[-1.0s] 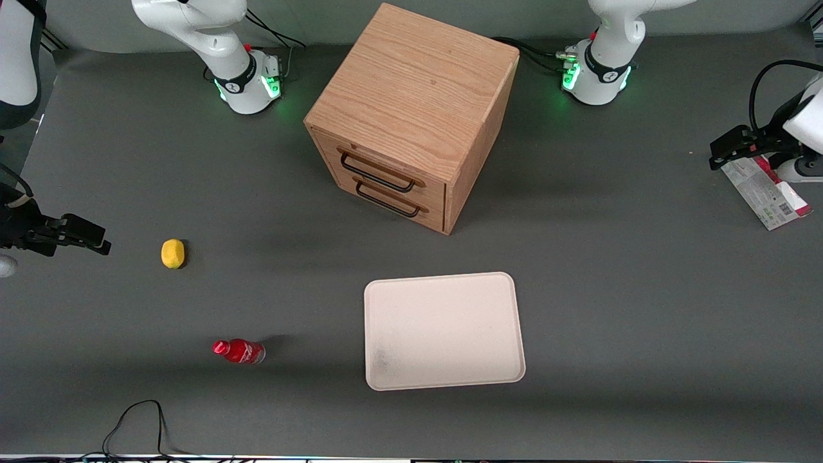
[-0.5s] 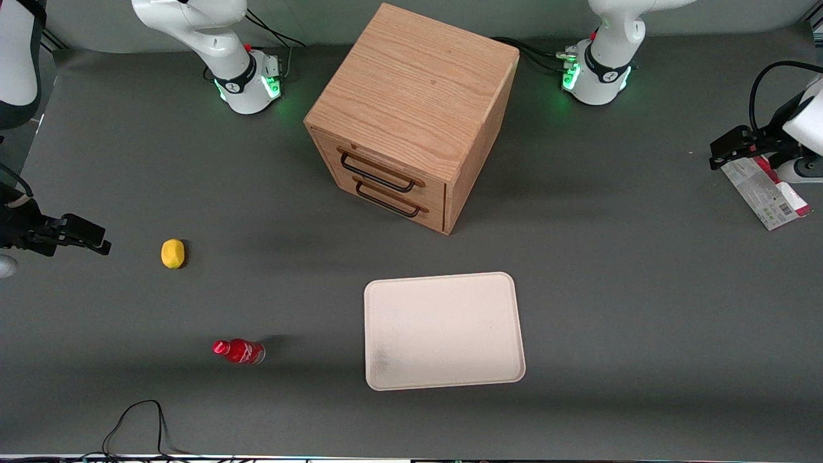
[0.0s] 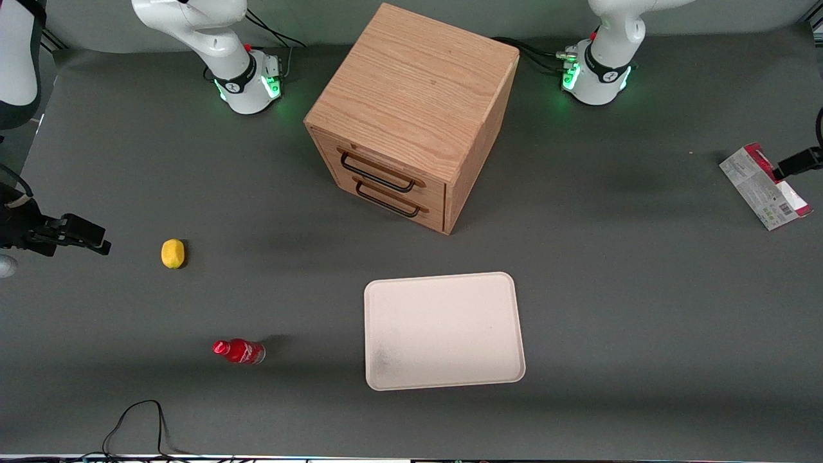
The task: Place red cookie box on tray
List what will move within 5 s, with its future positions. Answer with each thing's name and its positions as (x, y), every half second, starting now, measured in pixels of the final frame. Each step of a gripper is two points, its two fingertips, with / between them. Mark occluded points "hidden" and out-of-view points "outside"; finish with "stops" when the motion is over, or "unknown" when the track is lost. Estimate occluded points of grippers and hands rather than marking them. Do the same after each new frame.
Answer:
red and white cookie box: (764, 186) (764, 186) (763, 187) (761, 187) (762, 187) (770, 230) (706, 273) (589, 301) (505, 318) stops
gripper: (776, 177)/outside (768, 191)/(802, 175) (758, 198)/(791, 182) (752, 196)/(771, 187) (758, 190)/(760, 189) (767, 232)/(770, 232) (700, 275)/(703, 276) (566, 301)/(569, 302) (502, 319)/(504, 319) (501, 323)/(513, 322) (490, 325)/(526, 323)

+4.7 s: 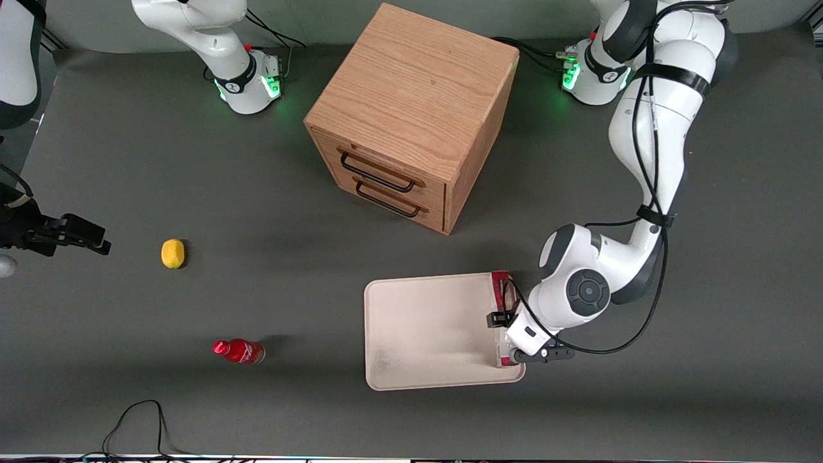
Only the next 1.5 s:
gripper: (494, 323)/(519, 322) (492, 330)/(530, 327) (586, 290)/(630, 286) (695, 201)/(751, 202)

